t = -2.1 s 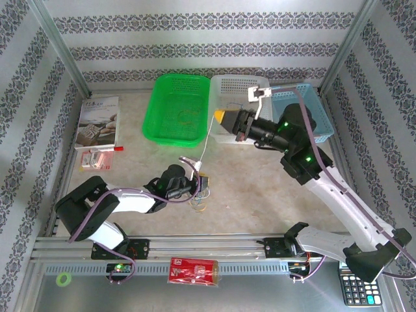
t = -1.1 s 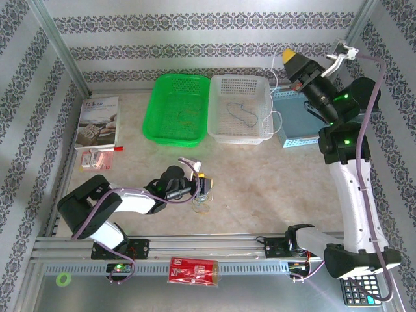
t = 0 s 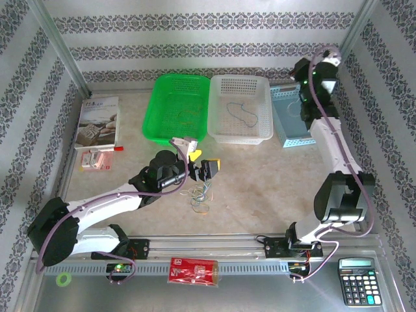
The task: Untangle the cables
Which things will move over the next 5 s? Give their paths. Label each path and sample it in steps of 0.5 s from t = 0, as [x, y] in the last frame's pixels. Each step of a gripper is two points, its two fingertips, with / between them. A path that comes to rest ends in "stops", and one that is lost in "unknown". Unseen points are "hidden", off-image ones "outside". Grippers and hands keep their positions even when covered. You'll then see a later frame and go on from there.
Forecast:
green plastic basket: [177, 109] [177, 109] [177, 109] [172, 109] [159, 107] stops
white plastic basket: [240, 109] [240, 109] [240, 109] [234, 108] [220, 107] stops
light blue plastic basket: [300, 115] [300, 115] [298, 115] [288, 118] [272, 122] stops
white cable: [294, 104] hidden hidden hidden hidden [268, 113] [269, 118] hidden [269, 118] stops
blue cable: [242, 114] [242, 114] [242, 114] [238, 114] [226, 114] stops
yellow cable: [188, 117] [188, 117] [188, 117] [184, 117] [170, 116] stops
robot's left gripper: [202, 152]/[219, 160] [198, 151]/[216, 160] [198, 151]/[216, 159] [196, 151]/[214, 159] [195, 152]/[213, 160] [195, 151]/[212, 159] [187, 155]/[205, 163] [177, 167]/[196, 171] [169, 177]/[189, 178] [157, 144]/[178, 141] [175, 149]/[191, 149]
robot's right gripper: [304, 60]/[304, 61] [301, 95]/[301, 95] [292, 115]/[292, 115] [265, 119]/[266, 119] [256, 116]/[257, 116] [269, 97]/[274, 103] [273, 102]/[280, 108] [242, 130]/[250, 133] [220, 175]/[230, 174] [216, 182]/[226, 181] [221, 179]/[231, 179]

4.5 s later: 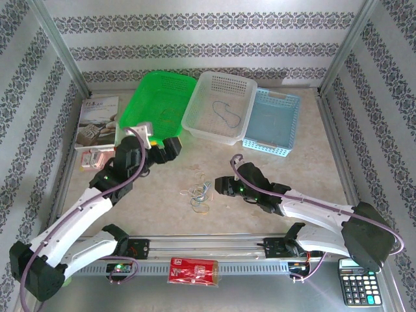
white cable: [198, 192] [198, 192] [198, 192] [198, 192] [198, 192] [198, 192] [209, 188] [212, 181] [213, 174] [212, 169] [211, 167]
white cable: [201, 194] [201, 194] [201, 194] [201, 194] [201, 194] [201, 194] [210, 190] [212, 184] [211, 177] [211, 173] [210, 170]
yellow cable: [202, 188] [202, 188] [202, 188] [202, 188] [202, 188] [202, 188] [210, 184] [213, 169] [215, 152] [212, 144] [208, 143]
yellow cable: [201, 205] [201, 205] [201, 205] [201, 205] [201, 205] [201, 205] [206, 199] [209, 188] [212, 177] [210, 172] [207, 171]
blue cable: [203, 193] [203, 193] [203, 193] [203, 193] [203, 193] [203, 193] [213, 189] [215, 184] [215, 178] [214, 173] [212, 170]
blue cable: [200, 203] [200, 203] [200, 203] [200, 203] [200, 203] [200, 203] [204, 194] [206, 189] [206, 186] [212, 184] [218, 182]
robot's left gripper: [157, 143]/[178, 140] [176, 150]/[192, 150] [200, 179]/[211, 184] [210, 181]/[217, 184] [208, 184]/[213, 187] [210, 185]/[210, 185] [220, 163]/[220, 163] [224, 154]/[225, 155] [221, 138]/[222, 138] [209, 126]/[209, 126] [207, 126]/[207, 126]
robot's right gripper: [216, 182]/[226, 181] [221, 179]/[231, 179] [230, 175]/[241, 177] [234, 177]/[245, 180] [236, 176]/[247, 180] [235, 176]/[245, 180] [223, 177]/[233, 176] [214, 175]/[224, 173] [217, 173]/[224, 173] [219, 174]/[225, 174] [218, 170]/[227, 169]

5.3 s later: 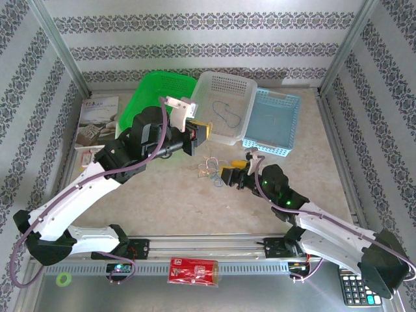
white cable: [212, 168] [211, 169] [212, 171] [213, 173] [214, 176] stops
yellow cable: [209, 144] [210, 140] [197, 132] [176, 119] [154, 106] [159, 108] [168, 120] stops
blue cable: [218, 181] [216, 184] [213, 185] [208, 185] [204, 185] stops
robot's left gripper: [208, 128]/[208, 128] [210, 129]/[210, 129] [207, 120]/[208, 120] [184, 100]/[185, 100] [155, 84]/[155, 84] [155, 89]/[159, 89] [151, 84]/[172, 83] [157, 115]/[176, 112] [165, 123]/[182, 119] [178, 148]/[196, 147] [186, 159]/[204, 159]
robot's right gripper: [221, 167]/[231, 163] [198, 155]/[208, 150] [207, 168]/[211, 166] [207, 166]/[218, 164] [219, 158]/[236, 157] [240, 155]/[256, 155] [240, 164]/[253, 165] [237, 162]/[249, 164] [238, 167]/[248, 170] [261, 161]/[269, 164] [251, 162]/[258, 164]

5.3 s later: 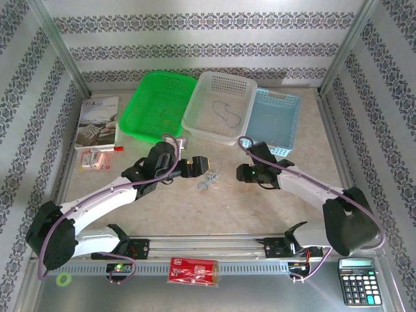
white cable: [214, 177] [214, 177] [214, 174] [215, 159] [215, 145] [213, 137] [213, 129] [223, 123] [254, 102] [254, 96] [267, 90]
robot's left gripper: [190, 162]/[208, 163] [190, 161]/[209, 162] [189, 159]/[207, 161] [188, 156]/[207, 162] [199, 156]/[214, 165] [202, 158]/[214, 165] [203, 161]/[212, 166] [203, 166]/[209, 169] [201, 170]/[207, 173] [199, 165]/[207, 169] [195, 162]/[205, 167]
robot's right gripper: [240, 174]/[248, 175] [234, 176]/[242, 175] [236, 161]/[236, 161] [229, 125]/[229, 125] [222, 115]/[222, 115] [221, 107]/[221, 107] [224, 89]/[224, 89] [240, 67]/[240, 67] [285, 36]/[285, 36] [289, 31]/[289, 31] [299, 28]/[299, 28]

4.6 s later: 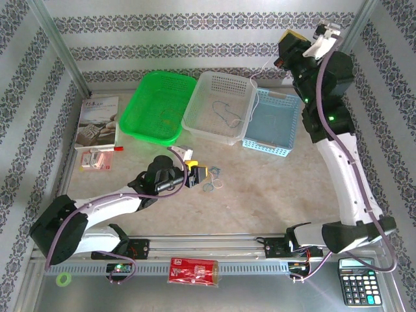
white cable: [253, 96] [270, 88] [266, 117] [269, 124] [272, 133] hidden [272, 133] stops
white cable: [214, 181] [214, 181] [214, 181] [214, 181] [214, 181] [214, 181] [214, 181] [211, 182] [210, 169] [213, 166] [212, 165]
blue cable: [214, 172] [214, 172] [214, 172] [214, 172] [214, 172] [213, 172] [210, 173] [206, 174] [205, 171] [208, 167] [207, 168]
robot's left gripper: [198, 163]/[207, 168] [195, 161]/[205, 166] [194, 159]/[205, 164] [192, 158]/[204, 164] [187, 156]/[203, 163] [181, 159]/[199, 165] [174, 163]/[193, 164] [173, 163]/[192, 163] [173, 164]/[192, 163] [179, 167]/[197, 169] [189, 171]/[206, 176]
robot's right gripper: [287, 32]/[287, 32] [302, 28]/[302, 29] [277, 88]/[277, 88] [285, 89]/[287, 90] [276, 87]/[286, 92] [225, 134]/[236, 134] [206, 179]/[216, 175] [208, 177]/[210, 176] [212, 162]/[212, 162] stops

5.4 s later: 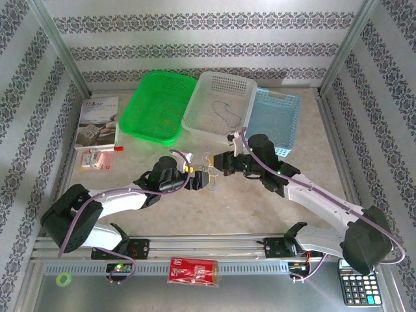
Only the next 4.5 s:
white cable: [211, 164] [211, 161] [224, 141] [229, 131] [228, 154] [214, 166] [211, 169] [211, 165] [229, 148] [242, 135]
yellow cable: [209, 173] [209, 171] [215, 159] [219, 157] [231, 170] [210, 194] [208, 194] [208, 192] [216, 180] [218, 179]
blue cable: [205, 169] [209, 168] [216, 152] [217, 148] [226, 161] [212, 183] [210, 184] [209, 182] [213, 160] [213, 165]
blue cable: [211, 184] [209, 181] [207, 170] [231, 162] [235, 172] [215, 190] [212, 193] [210, 191] [205, 189] [196, 190]
robot's left gripper: [193, 169]/[209, 175] [205, 168]/[205, 168] [198, 176]/[199, 176] [194, 177]/[200, 179] [194, 168]/[205, 175] [201, 171]/[212, 178] [204, 172]/[211, 177] [208, 172]/[208, 172] [203, 178]/[204, 178] [192, 180]/[192, 180]
robot's right gripper: [210, 159]/[210, 159] [213, 156]/[213, 156] [229, 132]/[229, 132] [232, 125]/[232, 125] [226, 146]/[226, 146] [215, 159]/[215, 159] [211, 162]/[211, 162] [212, 161]/[212, 161] [233, 141]/[233, 141] [244, 133]/[244, 133]

